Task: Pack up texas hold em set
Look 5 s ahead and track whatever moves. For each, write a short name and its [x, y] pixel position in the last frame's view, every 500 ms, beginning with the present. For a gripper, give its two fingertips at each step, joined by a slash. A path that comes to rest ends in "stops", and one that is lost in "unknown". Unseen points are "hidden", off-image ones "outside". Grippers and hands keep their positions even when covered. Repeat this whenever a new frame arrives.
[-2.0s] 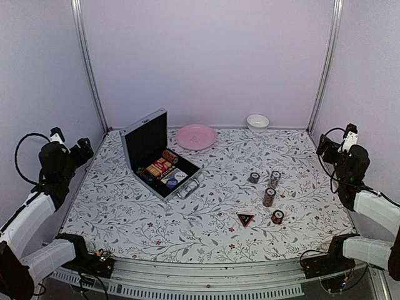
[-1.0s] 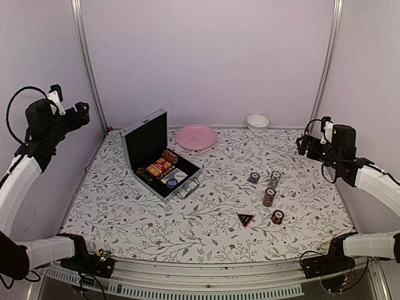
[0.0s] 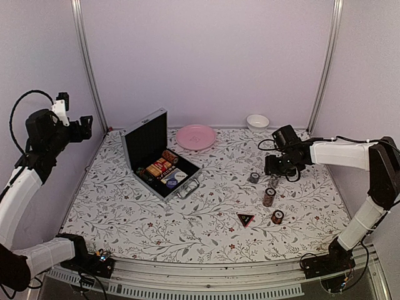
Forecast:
tall grey chip stack: [274, 179] [274, 179] [274, 179] [243, 172] [201, 162] [189, 161] [188, 165] [189, 167] [190, 167] [189, 167] [184, 165]
robot's right gripper: [265, 170]/[280, 171] [272, 173]/[283, 174] [272, 174]/[280, 175] [256, 155]/[264, 156] [200, 158]/[208, 156] [188, 154]/[195, 152] [186, 160]/[193, 158] [186, 162]/[201, 158] [199, 154]/[205, 154] [195, 163]/[197, 163] [193, 168]/[195, 169]

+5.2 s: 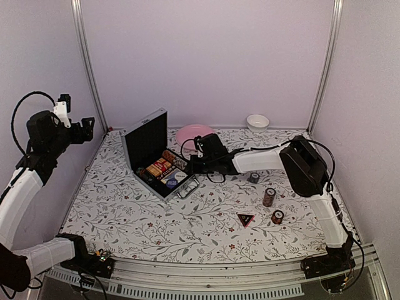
tall red-brown chip stack: [269, 197] [269, 197] [269, 197] [269, 197] [269, 197] [269, 197] [261, 186] [212, 180] [178, 182] [162, 183] [160, 185]
robot's left gripper: [72, 121]/[94, 119] [72, 121]/[95, 120] [71, 121]/[94, 119] [64, 101]/[87, 97] [67, 111]/[90, 108] [66, 111]/[89, 107] [66, 111]/[89, 107] [65, 113]/[88, 109] stops
robot's right gripper: [189, 166]/[190, 166] [185, 164]/[188, 164] [212, 138]/[227, 138] [254, 178]/[276, 179] [262, 194]/[279, 194] [264, 194]/[277, 195] [265, 189]/[275, 190] [210, 169]/[218, 168] [170, 180]/[178, 176] [159, 184]/[166, 179] [158, 185]/[166, 180]

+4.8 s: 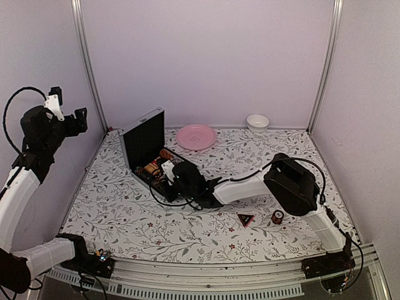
tall red-brown chip stack: [160, 185] [160, 185] [160, 185] [160, 185] [155, 183] [151, 181] stops
robot's right gripper: [158, 185]/[165, 180] [156, 181]/[170, 171] [162, 168]/[168, 165] [167, 186]/[171, 185] [163, 186]/[165, 185] [155, 185]/[158, 184] [159, 181]/[167, 178] [219, 135]/[236, 136] [243, 161]/[260, 163] [246, 170]/[260, 172] [248, 173]/[259, 174]

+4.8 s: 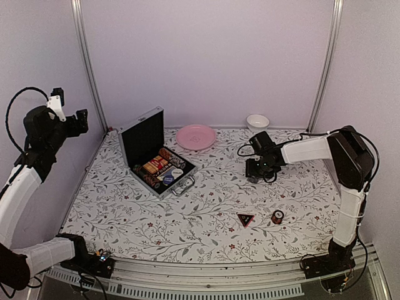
short dark chip stack: [254, 178] [254, 178] [254, 178] [246, 171] [229, 161] [211, 151] [205, 140] [206, 136] stops
robot's left gripper: [63, 115]/[86, 111] [63, 115]/[86, 111] [63, 114]/[87, 111] [64, 114]/[87, 111] [71, 112]/[92, 110] [130, 114]/[148, 117] [181, 143]/[197, 144] [195, 137]/[209, 139] [199, 144]/[212, 147] [199, 139]/[214, 143] [204, 135]/[213, 138]
robot's right gripper: [247, 172]/[260, 174] [249, 173]/[259, 174] [250, 174]/[258, 175] [245, 168]/[254, 170] [226, 155]/[233, 157] [206, 145]/[213, 148] [203, 133]/[208, 136] [203, 131]/[208, 135] [204, 126]/[210, 130] stops

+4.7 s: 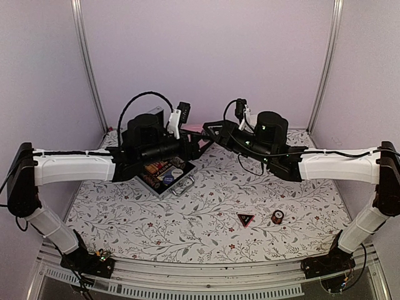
short dark chip stack: [207, 134] [209, 138] [211, 142] [205, 159] [190, 197] [190, 206] [192, 206] [193, 204] [186, 198] [164, 183] [161, 186]
robot's left gripper: [202, 135]/[213, 139] [207, 138]/[212, 140] [209, 144]/[214, 145] [201, 164]/[205, 165] [184, 200]/[188, 203] [184, 206]/[189, 210] [185, 200]/[194, 207] [188, 199]/[194, 204] [186, 192]/[190, 195] [161, 179]/[165, 182] [158, 182]/[162, 185]
robot's right gripper: [204, 127]/[209, 131] [206, 129]/[212, 133] [208, 135]/[215, 139] [212, 135]/[224, 142] [233, 136]/[246, 144] [234, 137]/[248, 145] [235, 137]/[248, 145] [236, 141]/[249, 148] stops

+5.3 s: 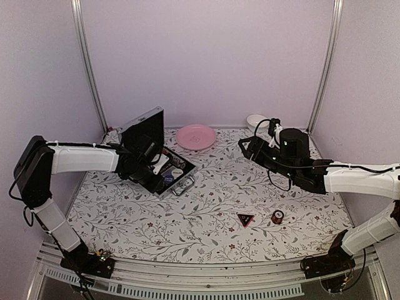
short orange-black chip stack: [277, 217] [277, 217] [277, 217] [277, 217] [277, 217] [277, 217] [277, 217] [277, 217] [274, 211] [248, 205] [218, 207]
robot's left gripper: [156, 184]/[160, 187] [155, 184]/[160, 188] [150, 180]/[159, 186] [145, 140]/[162, 148] [152, 139]/[166, 146] [170, 152]/[183, 160] [175, 161]/[188, 166] [175, 164]/[187, 168] [175, 166]/[188, 169] [185, 178]/[193, 175] [198, 203]/[204, 196]
robot's right gripper: [240, 142]/[253, 149] [240, 142]/[253, 149] [240, 142]/[253, 150] [255, 151]/[270, 157] [276, 191]/[294, 197] [269, 209]/[286, 212] [271, 213]/[284, 215] [271, 217]/[282, 218] [272, 212]/[282, 212] [246, 202]/[256, 200] [210, 210]/[219, 207]

